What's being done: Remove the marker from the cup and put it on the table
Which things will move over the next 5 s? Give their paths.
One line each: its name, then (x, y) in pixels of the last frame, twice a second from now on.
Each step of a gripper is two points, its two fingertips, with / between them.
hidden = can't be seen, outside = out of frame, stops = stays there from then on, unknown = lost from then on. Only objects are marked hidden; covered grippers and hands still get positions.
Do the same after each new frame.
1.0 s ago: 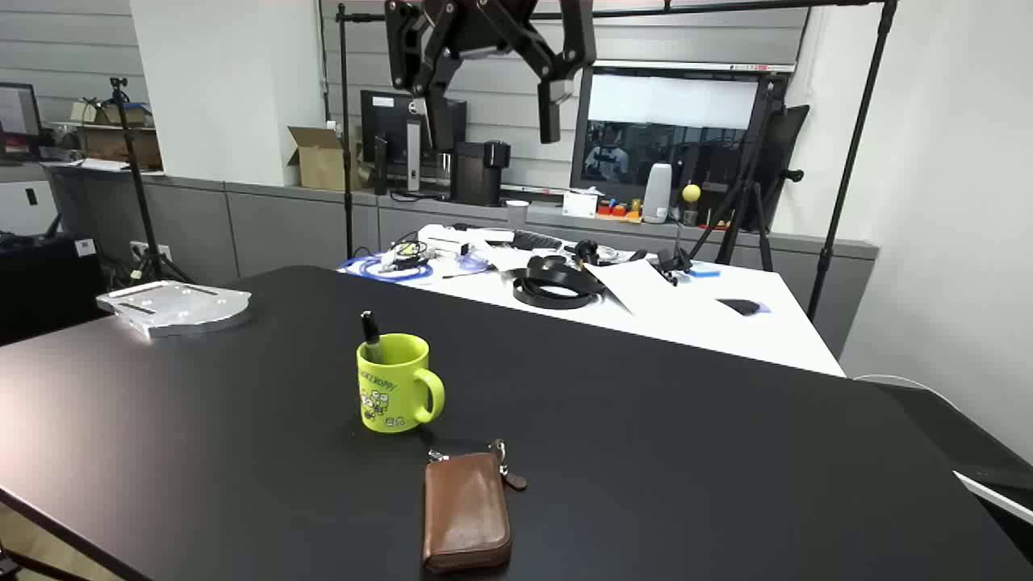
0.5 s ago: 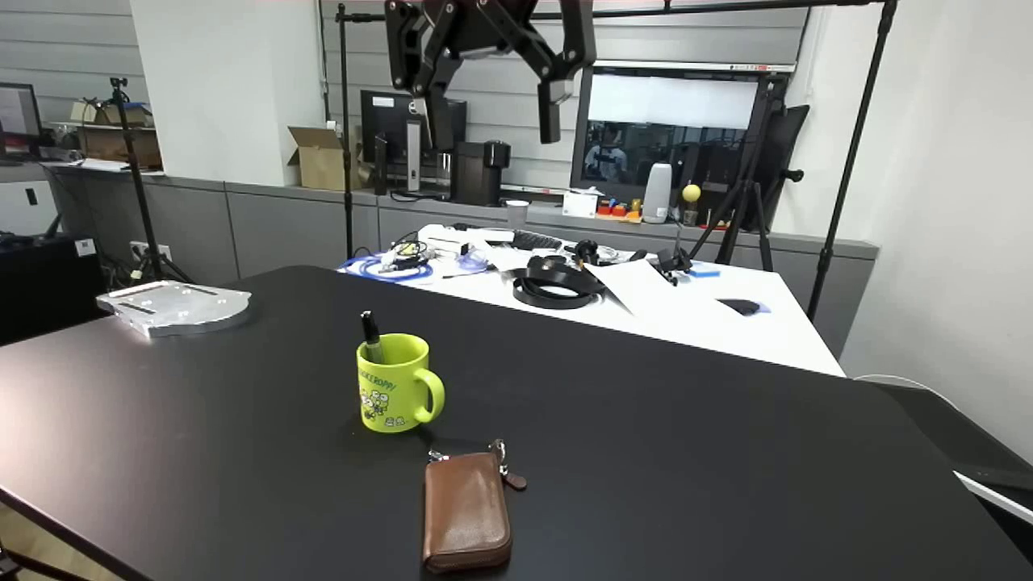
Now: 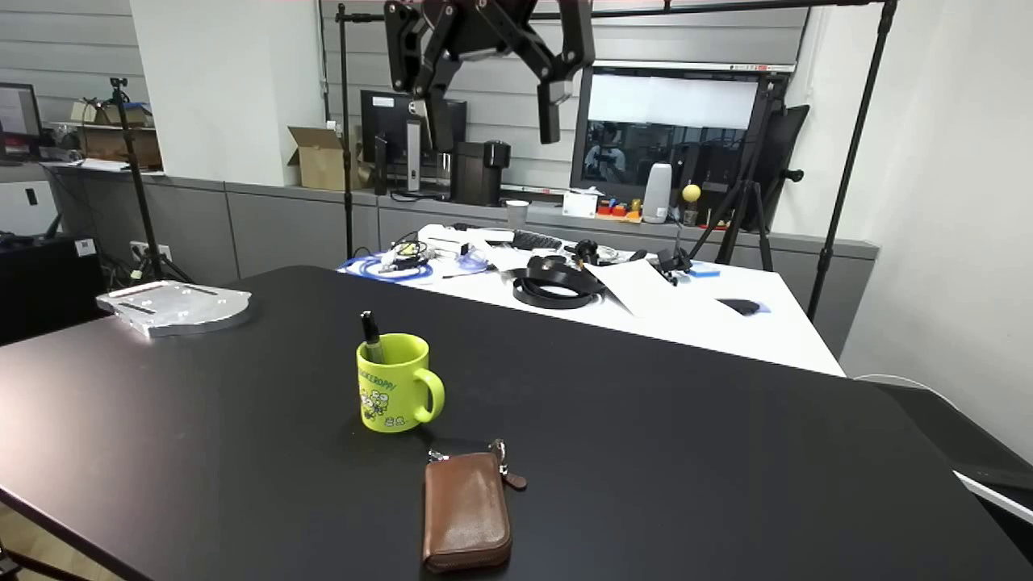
gripper: (548, 141)/(450, 149) (474, 208)/(389, 213) (443, 240)/(363, 243) (410, 265)/(331, 269) (403, 293)/(330, 300) (403, 305)/(331, 312) (395, 325)/(330, 331) (392, 338)/(366, 340) (385, 339)/(383, 339) (401, 331)/(364, 336) (414, 311)/(348, 320)

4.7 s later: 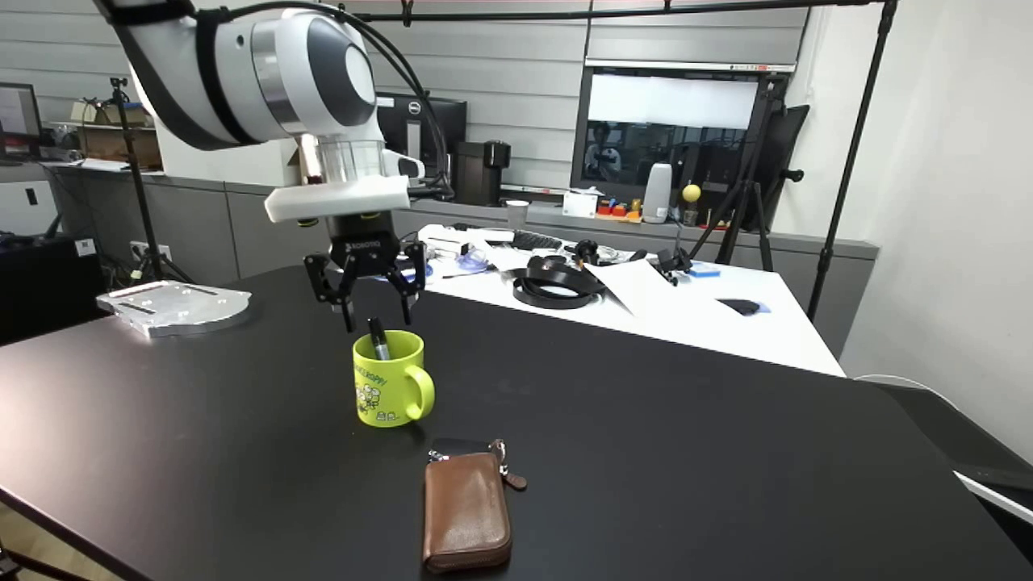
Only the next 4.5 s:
gray marker with black cap: (386, 365) (386, 365) (387, 365) (384, 362) (377, 323) (358, 280) (334, 283) (327, 323) (333, 355) (331, 381)
gripper: (407, 322)/(355, 328) (414, 312)/(348, 320) (397, 333)/(362, 337) (385, 331)/(370, 333) (386, 301)/(371, 303) (362, 241)/(347, 244) (340, 241)/(323, 242) (336, 292)/(320, 293) (343, 326)/(328, 326) (355, 337)/(320, 337)

